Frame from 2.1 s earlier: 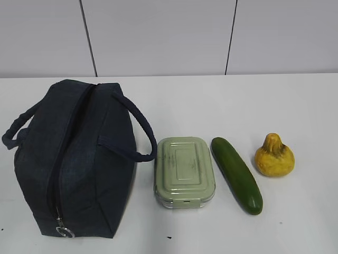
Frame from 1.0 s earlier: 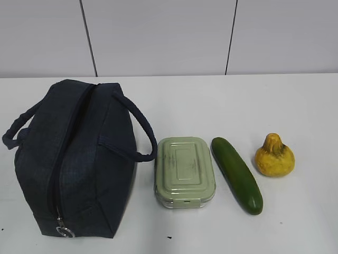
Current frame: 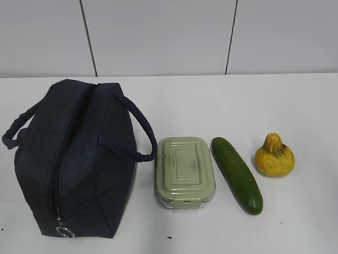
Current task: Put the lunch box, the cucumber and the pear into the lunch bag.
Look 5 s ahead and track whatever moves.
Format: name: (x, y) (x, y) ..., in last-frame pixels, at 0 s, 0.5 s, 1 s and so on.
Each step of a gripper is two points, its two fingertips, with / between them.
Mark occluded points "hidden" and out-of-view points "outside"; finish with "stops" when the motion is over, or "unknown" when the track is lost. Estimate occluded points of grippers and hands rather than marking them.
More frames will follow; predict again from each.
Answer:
yellow pear: (275, 157) (275, 157) (275, 157) (275, 157) (275, 157) (275, 157) (275, 158) (275, 158) (274, 156) (274, 152) (265, 128)
robot's right gripper: outside outside (303, 107)/(327, 99) (270, 120)/(291, 114) (262, 135)/(282, 129) (264, 150)/(283, 144) (267, 141)/(277, 138) (266, 145)/(281, 141) (270, 146)/(278, 144) (271, 139)/(279, 137) (270, 117)/(277, 116)

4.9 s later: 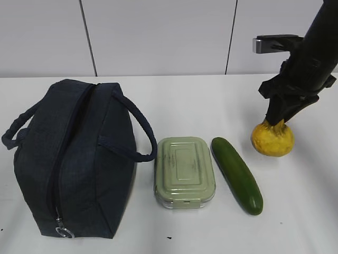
dark blue lunch bag: (76, 159) (76, 159) (77, 158) (86, 154) (95, 144) stops
yellow pear: (273, 137) (240, 101) (179, 79) (94, 76) (79, 75) (97, 96) (106, 107) hidden hidden hidden hidden
robot's left gripper: outside outside (19, 162)/(34, 161) (52, 151)/(52, 151) (59, 141)/(59, 141) (59, 143)/(59, 143) stops
robot's right gripper: (271, 122)/(279, 120) (248, 88)/(256, 88) (192, 61)/(199, 63) (100, 47)/(109, 50) (92, 62)/(100, 65) (110, 78)/(117, 79) (105, 82)/(123, 82) (155, 65)/(172, 61) (221, 101)/(239, 93) (217, 137)/(237, 128) (222, 163)/(243, 152)

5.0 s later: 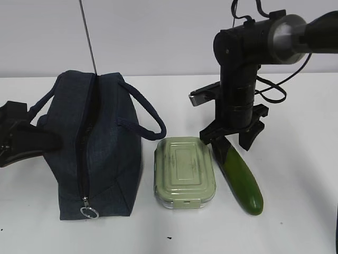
green cucumber: (237, 175) (250, 176) (245, 146) (194, 122) (140, 98) (97, 83) (100, 103) (103, 123) hidden hidden hidden
robot's right gripper: (222, 161)/(243, 150) (228, 165)/(243, 156) (221, 136)/(236, 127) (196, 61)/(214, 58) (126, 37)/(145, 44) (76, 53)/(95, 66) (88, 94)/(106, 102) (83, 86)/(105, 95) (110, 44)/(133, 46) (164, 24)/(187, 18) (240, 68)/(264, 59)

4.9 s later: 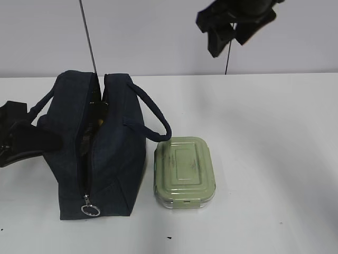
green lunch box: (185, 172) (185, 172) (185, 172) (185, 172) (185, 172) (185, 172) (184, 171) (183, 170) (182, 169) (189, 145) (197, 112)
robot's right gripper: (219, 55)/(243, 45) (256, 107)/(276, 106) (224, 153)/(239, 155) (203, 165)/(215, 171) (200, 167)/(212, 174) (197, 165)/(214, 174) (195, 163)/(209, 173) (194, 167)/(203, 174) (193, 158)/(201, 164) (197, 140)/(206, 146) (211, 106)/(219, 113)

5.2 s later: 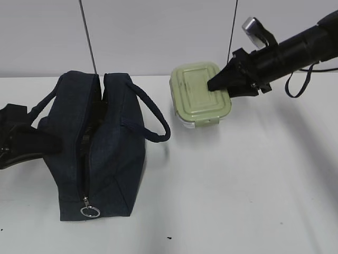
dark blue lunch bag: (96, 144) (96, 144) (96, 144) (100, 144) (103, 144) (101, 145) (97, 147) (97, 148) (97, 148) (99, 145) (110, 137)
green lunch box: (200, 95) (158, 74) (127, 65) (131, 94) (136, 124) (107, 140) (96, 150) (95, 151) (95, 151) (98, 148) (108, 141)
green cucumber: hidden hidden hidden hidden (115, 158) (124, 153) hidden hidden hidden hidden hidden
yellow pear: (99, 129) (99, 129) (100, 131) (102, 136) (104, 142) hidden (104, 130) (104, 132) (104, 132) (105, 132) (115, 127)
robot's left gripper: (60, 146)/(60, 146) (60, 146)/(60, 146) (59, 146)/(59, 146) (59, 146)/(59, 146) (59, 145)/(59, 145) (62, 145)/(62, 145) (62, 144)/(62, 144) (62, 145)/(62, 145) (62, 145)/(62, 145) (62, 145)/(62, 145) (76, 128)/(76, 128)
robot's right gripper: (211, 87)/(219, 94) (198, 41)/(206, 50) (126, 53)/(137, 63) (116, 88)/(129, 94) (144, 113)/(158, 115) (107, 125)/(123, 126) (76, 111)/(104, 112) (108, 75)/(134, 71) (120, 89)/(145, 84) (129, 113)/(134, 112) (145, 98)/(145, 98)

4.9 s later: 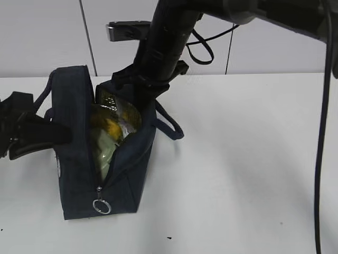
dark blue lunch bag: (102, 142) (155, 114) (172, 128) (173, 133) stops
green lunch box: (100, 145) (154, 120) (167, 131) (170, 136) stops
yellow pear: (107, 131) (155, 104) (172, 116) (175, 117) (177, 117) stops
robot's left gripper: (70, 135)/(70, 135) (131, 112)/(131, 112) (145, 128)/(145, 128) (140, 127)/(147, 124) (144, 133)/(155, 129) (143, 144)/(154, 144) (145, 143)/(148, 143) (146, 143)/(146, 143) stops
robot's right gripper: (141, 104)/(141, 104) (184, 71)/(184, 71) (195, 89)/(195, 89) (182, 96)/(194, 94) (178, 97)/(197, 93) (190, 69)/(210, 64) (205, 49)/(228, 44) (244, 101)/(267, 91) (250, 168)/(270, 158) (231, 172)/(246, 164) (206, 170)/(215, 165)

